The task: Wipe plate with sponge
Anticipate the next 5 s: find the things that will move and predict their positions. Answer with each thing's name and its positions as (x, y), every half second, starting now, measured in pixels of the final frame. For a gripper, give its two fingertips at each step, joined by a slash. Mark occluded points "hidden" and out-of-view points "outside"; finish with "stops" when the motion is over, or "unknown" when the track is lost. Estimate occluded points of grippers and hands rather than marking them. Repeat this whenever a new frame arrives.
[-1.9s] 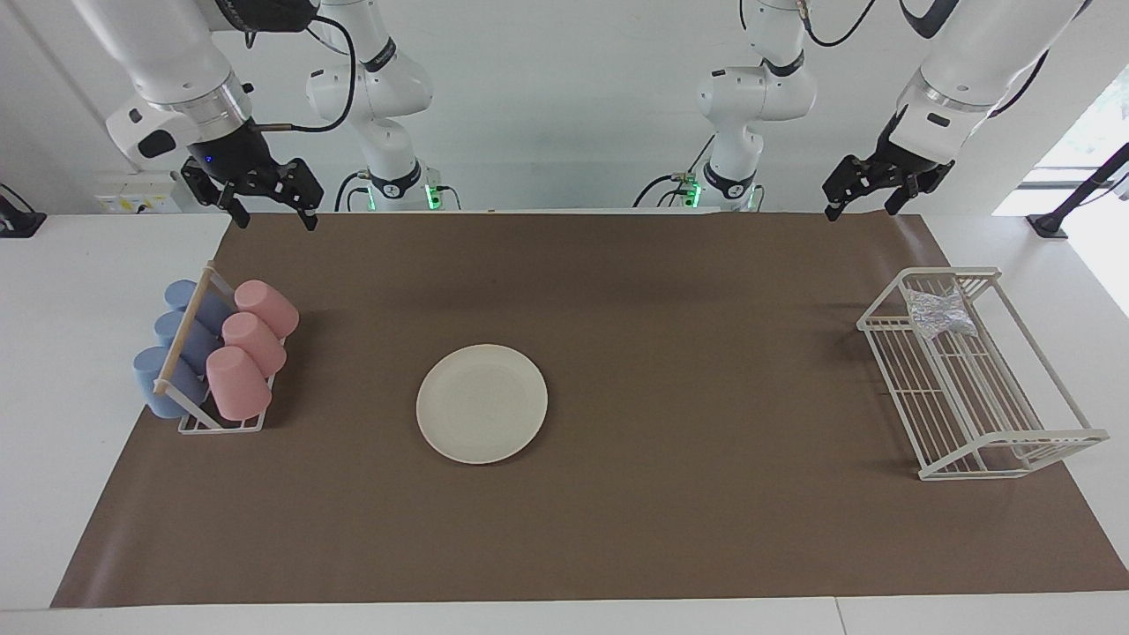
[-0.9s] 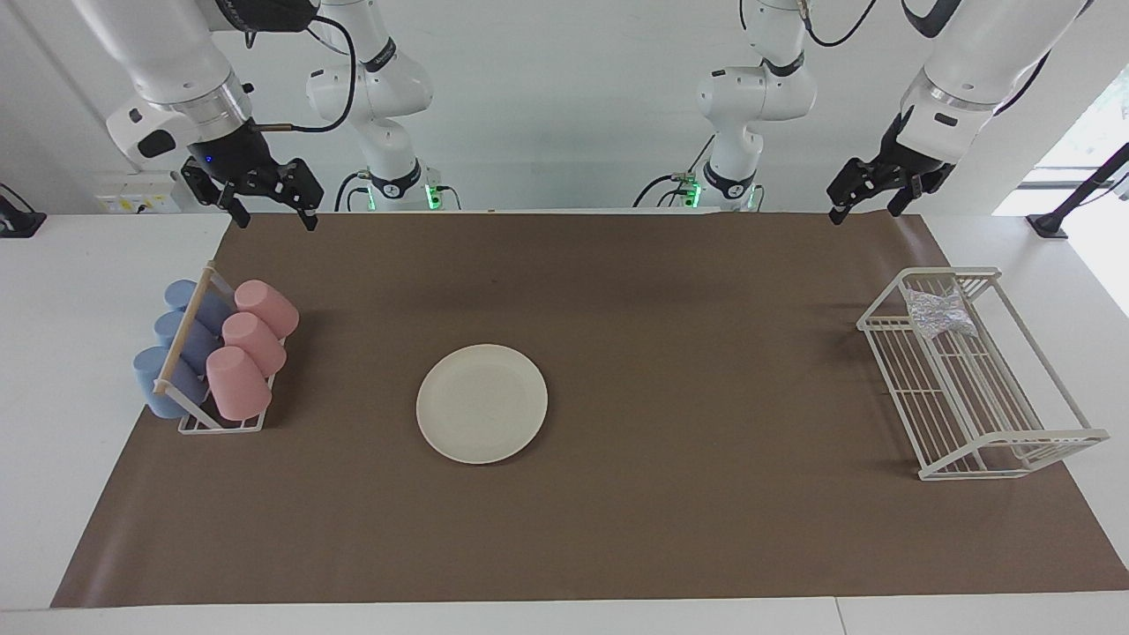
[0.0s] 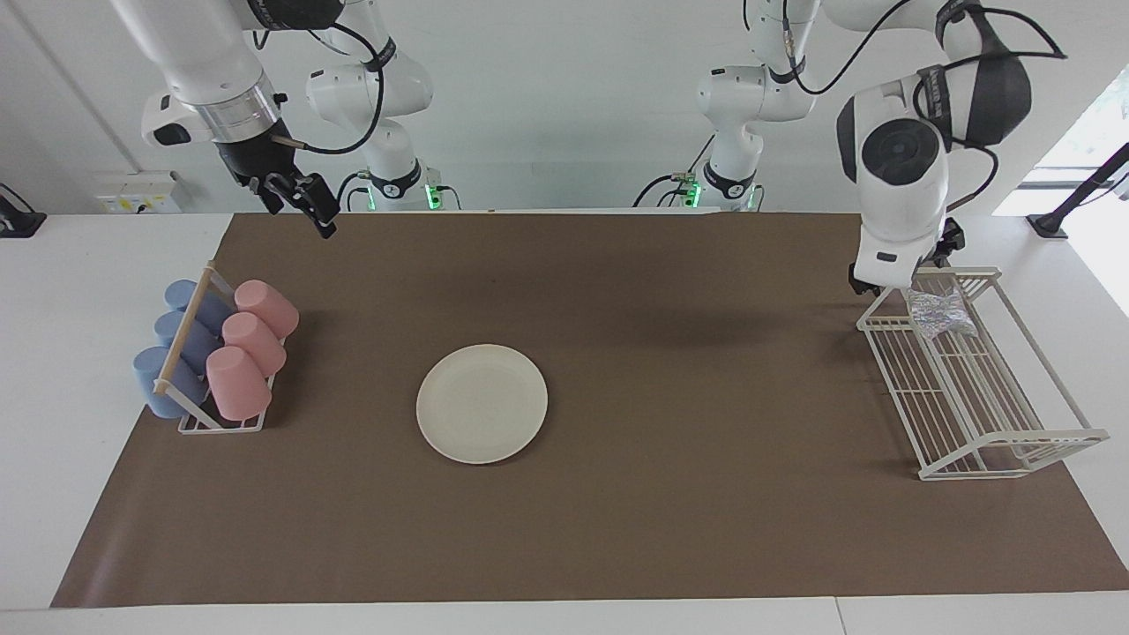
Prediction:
silver mesh sponge: (940, 314) (940, 314) (940, 314) (942, 316) (946, 314) (949, 311) (908, 299) (817, 294) (752, 283) (682, 266) (647, 246)
robot's left gripper: (880, 290)/(937, 263) (889, 322)/(944, 296) (897, 322)/(947, 297) (909, 320)/(943, 303) (926, 313)/(928, 312) (942, 308)/(944, 307) (895, 290)/(897, 289) (820, 284)/(821, 284) (766, 277)/(767, 277) (707, 258)/(707, 258) (672, 233)/(672, 234)
robot's right gripper: (280, 211)/(329, 234) (335, 201)/(364, 236) (345, 196)/(367, 236) (344, 195)/(366, 235) (352, 193)/(368, 236) (373, 188)/(388, 231) (395, 184)/(410, 227) (406, 184)/(421, 227) (420, 181)/(433, 223) (452, 175)/(464, 217) (508, 176)/(524, 213)

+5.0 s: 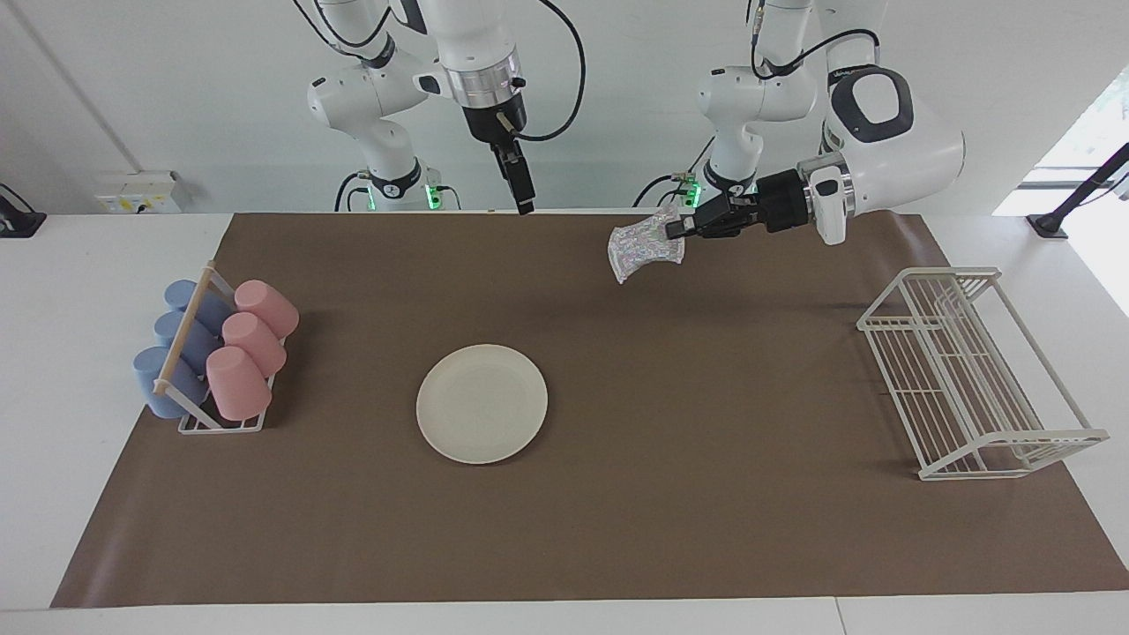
silver mesh sponge: (646, 245) (612, 232) (609, 224) (609, 218) (610, 216) (610, 214) (573, 255) (521, 334) (506, 369) (487, 383) (496, 379)
robot's left gripper: (671, 233)/(671, 233) (637, 216)/(637, 217) (634, 211)/(634, 213) (632, 203)/(632, 204) (636, 198)/(636, 199) (635, 192)/(637, 201) (658, 187)/(669, 215) (703, 228)/(729, 245) (754, 251)/(792, 259) (761, 254)/(802, 261) (762, 254)/(802, 262)
robot's right gripper: (509, 176)/(526, 213) (546, 186)/(557, 221) (589, 189)/(598, 223) (597, 201)/(605, 233) (601, 217)/(606, 230) (603, 222)/(605, 226) (574, 245)/(577, 249) (512, 347)/(515, 350) (497, 383)/(500, 386) (476, 393)/(479, 396) (487, 388)/(490, 391)

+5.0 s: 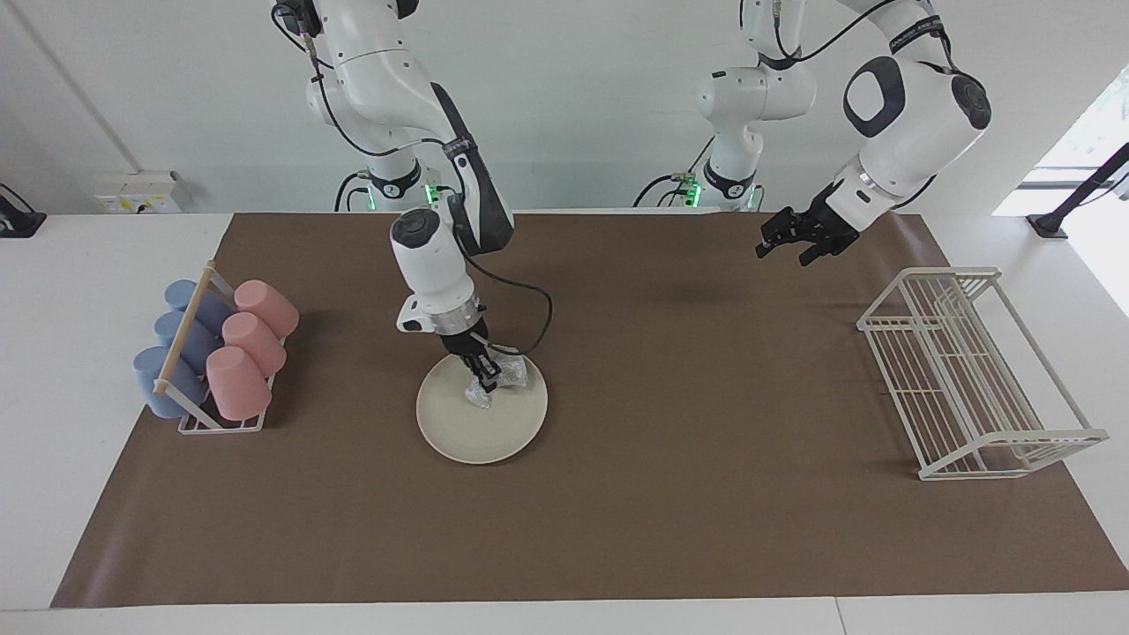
silver mesh sponge: (496, 379) (487, 383) (465, 389) (497, 377) (472, 387) (491, 376) (496, 294) (525, 232) (592, 207) stops
robot's left gripper: (762, 254)/(802, 262) (762, 254)/(802, 262) (763, 255)/(803, 262) (763, 255)/(803, 262) (764, 256)/(804, 263) (764, 257)/(805, 264) (765, 256)/(799, 264) (738, 234)/(751, 252) (683, 201)/(687, 225) (650, 198)/(656, 222) (626, 205)/(633, 222)
robot's right gripper: (488, 388)/(491, 391) (482, 391)/(485, 394) (461, 398)/(465, 401) (501, 384)/(504, 386) (464, 399)/(467, 401) (476, 392)/(479, 395) (482, 310)/(485, 314) (523, 221)/(526, 225) (589, 215)/(592, 219) stops

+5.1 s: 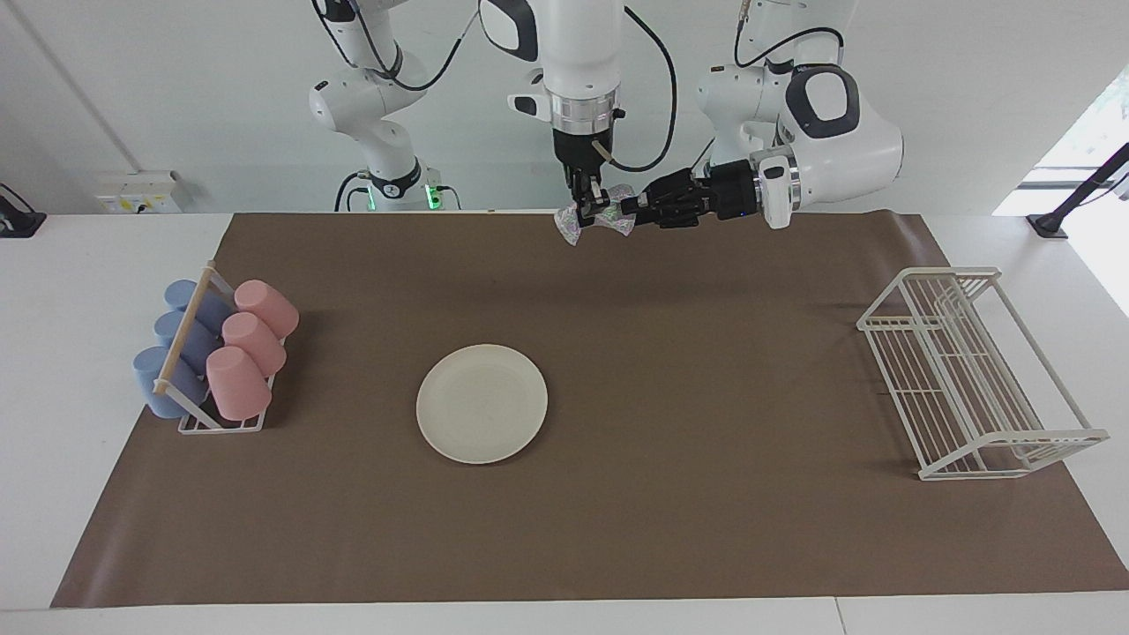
silver mesh sponge: (596, 213) (596, 213) (599, 213) (638, 234) (708, 259) (799, 265) (909, 269) (964, 294) (949, 318) stops
robot's left gripper: (625, 207)/(630, 220) (625, 212)/(625, 212) (624, 211)/(625, 211) (666, 237)/(666, 237) (755, 256)/(756, 256) (841, 259)/(842, 259) (911, 254)/(913, 253) (960, 284)/(962, 283) (942, 313)/(943, 312) (937, 322)/(939, 321) (918, 336)/(953, 310)
robot's right gripper: (584, 221)/(586, 226) (583, 222)/(585, 227) (557, 208)/(577, 237) (402, 217)/(449, 244) (292, 221)/(356, 228) (262, 214)/(329, 209) (239, 225)/(305, 220) (234, 226)/(301, 221) (227, 226)/(295, 222) (230, 222)/(297, 221) (236, 221)/(302, 221)

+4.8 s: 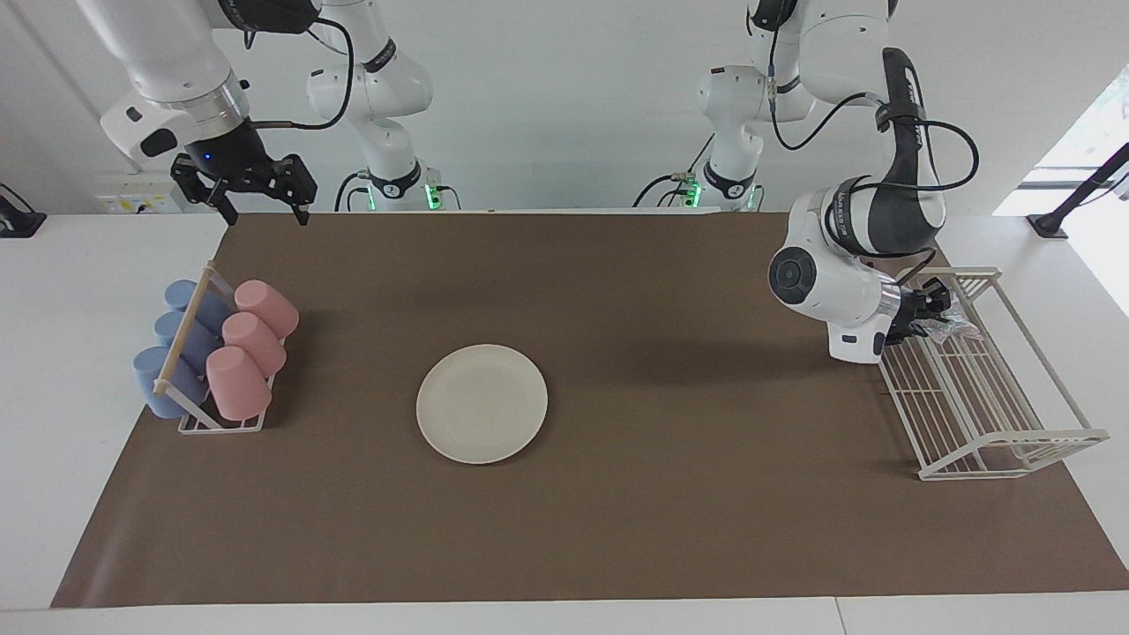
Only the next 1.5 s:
robot's left gripper: (929, 329)/(945, 317) (907, 340)/(955, 304) (902, 322)/(957, 287) (876, 239)/(929, 220)

